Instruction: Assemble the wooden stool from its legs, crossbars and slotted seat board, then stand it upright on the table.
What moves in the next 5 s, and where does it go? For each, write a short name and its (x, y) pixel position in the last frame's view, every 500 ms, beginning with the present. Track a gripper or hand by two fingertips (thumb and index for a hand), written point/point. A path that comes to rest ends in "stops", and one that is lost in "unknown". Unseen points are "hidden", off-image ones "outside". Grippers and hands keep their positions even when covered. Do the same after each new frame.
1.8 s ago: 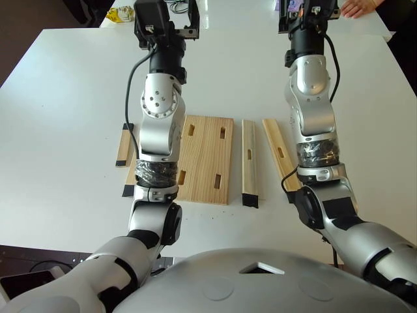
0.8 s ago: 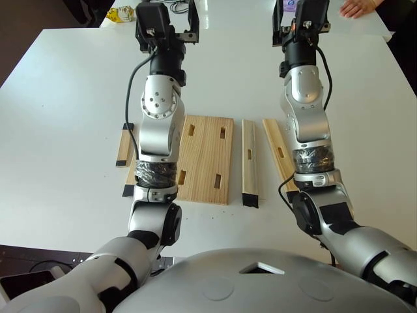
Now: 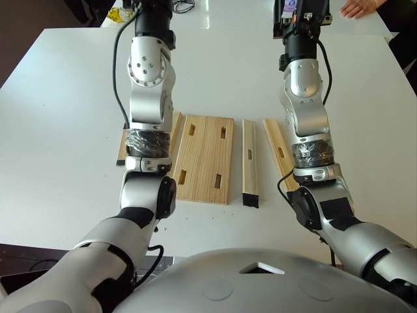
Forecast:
short wooden crossbar with two black ends: (124, 145) (124, 145) (124, 145) (124, 145) (124, 145) (124, 145) (124, 145) (124, 145) (126, 140) (144, 117) (179, 77)
left gripper: outside outside outside (79, 94)/(124, 94) (85, 137)/(127, 137) (92, 146)/(131, 149) (98, 151)/(131, 154) (108, 155)/(128, 157) (118, 152)/(129, 153) (136, 131)/(147, 133) (166, 95)/(177, 103)
right gripper: (280, 0)/(323, 0) (281, 0)/(324, 0) (292, 0)/(336, 0) (315, 1)/(355, 1) (327, 3)/(363, 4) (333, 8)/(369, 9) (337, 14)/(372, 17) (340, 21)/(375, 25) (342, 25)/(377, 29) (327, 24)/(358, 30) (290, 25)/(308, 38)

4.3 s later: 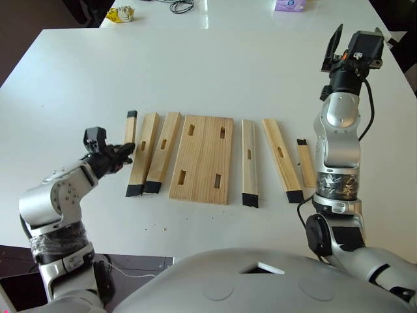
short wooden crossbar with two black ends: (130, 132) (165, 93) (199, 54) (223, 35) (229, 47) (236, 59) (247, 64) (262, 65) (281, 108) (290, 133) (290, 137)
left gripper: (124, 145)/(135, 145) (154, 109)/(165, 115) (183, 74)/(195, 86) (203, 58)/(214, 73) (208, 69)/(218, 85) (212, 81)/(221, 97) (209, 91)/(217, 108) (200, 98)/(208, 117) (168, 67)/(184, 69) (130, 44)/(149, 36) (132, 44)/(151, 35)
right gripper: (342, 24)/(377, 27) (305, 25)/(328, 35) (268, 26)/(279, 42) (244, 28)/(248, 47) (240, 33)/(244, 48) (237, 37)/(241, 50) (245, 41)/(246, 52) (261, 44)/(259, 56) (277, 94)/(277, 108) (282, 125)/(286, 138) (283, 129)/(286, 141)
human hand: outside outside outside outside outside (372, 0)/(367, 3) (374, 0)/(370, 3) (378, 1)/(373, 5) (367, 0)/(361, 1) (363, 0)/(356, 3) outside

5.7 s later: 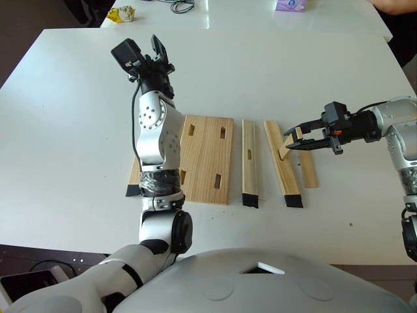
left gripper: (136, 43)/(154, 35) (136, 42)/(155, 33) (137, 41)/(157, 32) (137, 41)/(157, 33) (135, 42)/(155, 34) (134, 42)/(154, 34) (139, 39)/(159, 30) (135, 42)/(155, 33) (106, 63)/(125, 51) (76, 83)/(95, 68) (63, 104)/(80, 87)
right gripper: (283, 135)/(285, 147) (281, 133)/(282, 145) (280, 134)/(280, 147) (281, 133)/(280, 151) (277, 111)/(275, 141) (267, 74)/(264, 114) (264, 77)/(261, 115) (255, 100)/(251, 131) (266, 113)/(266, 144) (278, 126)/(280, 158) (287, 147)/(282, 169)

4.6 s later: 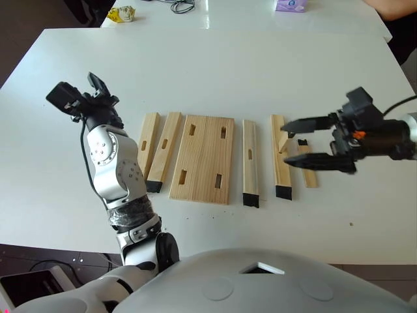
short wooden crossbar with two black ends: (286, 138) (286, 138) (287, 139) (289, 142) (291, 141) (292, 138) (272, 141) (259, 145) (258, 152) (255, 153) (250, 92)
slotted wooden leg with black tip: (281, 156) (281, 156) (282, 157) (283, 158) (284, 156) (286, 153) (286, 148) (286, 145) (282, 147) (278, 145) (269, 97)
short wooden crossbar with one black end: (306, 163) (306, 163) (307, 163) (308, 164) (308, 164) (309, 164) (312, 164) (316, 164) stops
left gripper: (70, 87)/(89, 72) (61, 108)/(77, 91) (62, 113)/(78, 97) (69, 108)/(87, 92) (75, 105)/(93, 91) (79, 105)/(97, 91) (83, 100)/(101, 86) (84, 99)/(102, 85) (82, 102)/(100, 87) (79, 104)/(97, 89) (81, 98)/(97, 83)
right gripper: (280, 128)/(283, 160) (289, 152)/(281, 171) (291, 163)/(277, 175) (289, 166)/(272, 174) (288, 165)/(270, 173) (289, 162)/(271, 170) (290, 170)/(277, 168) (294, 162)/(280, 164) (297, 158)/(282, 165) (295, 159)/(283, 163) (279, 121)/(269, 121)

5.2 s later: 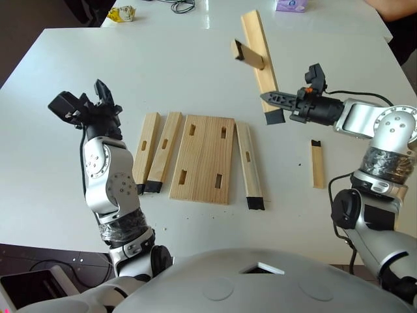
short wooden crossbar with two black ends: (248, 55) (269, 2) (271, 42) (274, 81) (283, 103) (294, 120) (308, 104) (323, 79) (338, 54) (344, 19) hidden
slotted wooden leg with black tip: (263, 67) (268, 26) (264, 38) (259, 50) (235, 59) (205, 67) (211, 66) (227, 63) (242, 60) (264, 45) (295, 28)
left gripper: (83, 93)/(98, 79) (130, 35)/(136, 29) (150, 40)/(160, 41) (171, 45)/(185, 52) (183, 39)/(195, 66) (192, 30)/(201, 81) (191, 24)/(201, 72) (188, 19)/(200, 58) (184, 13)/(198, 44) (183, 2)/(190, 18) (149, 0)/(165, 3)
right gripper: (268, 98)/(260, 96) (268, 65)/(261, 59) (271, 77)/(266, 79) (273, 88)/(271, 100) (272, 92)/(271, 111) (270, 94)/(269, 120) (275, 100)/(277, 122) (283, 106)/(287, 121) (291, 113)/(298, 121) (286, 108)/(303, 108) (291, 77)/(318, 70)

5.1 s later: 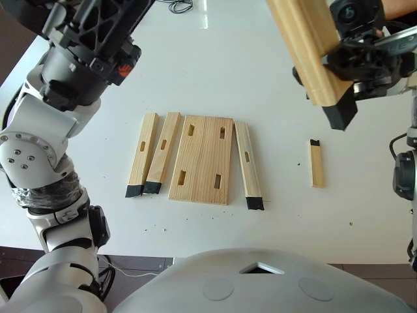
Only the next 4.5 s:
short wooden crossbar with two black ends: hidden (309, 2) (317, 3) (320, 3) (308, 3) (305, 9) (318, 16) (313, 15) (286, 14) (259, 13)
slotted wooden leg with black tip: (302, 25) (284, 43) (281, 52) (286, 54) (281, 55) (268, 65) (266, 74) (256, 71) (234, 66) (211, 61)
left gripper: (140, 0)/(160, 0) (151, 0)/(174, 0) outside outside outside (194, 1)/(229, 0) (210, 3)/(253, 0) (202, 3)/(243, 0) (184, 2)/(216, 0) (166, 0)/(188, 0)
right gripper: (293, 70)/(322, 61) (281, 98)/(310, 91) (286, 112)/(318, 106) (299, 116)/(336, 106) (300, 115)/(335, 100) (293, 123)/(324, 110) (298, 132)/(329, 121) (291, 130)/(320, 120) (273, 124)/(296, 115) (255, 119)/(271, 111)

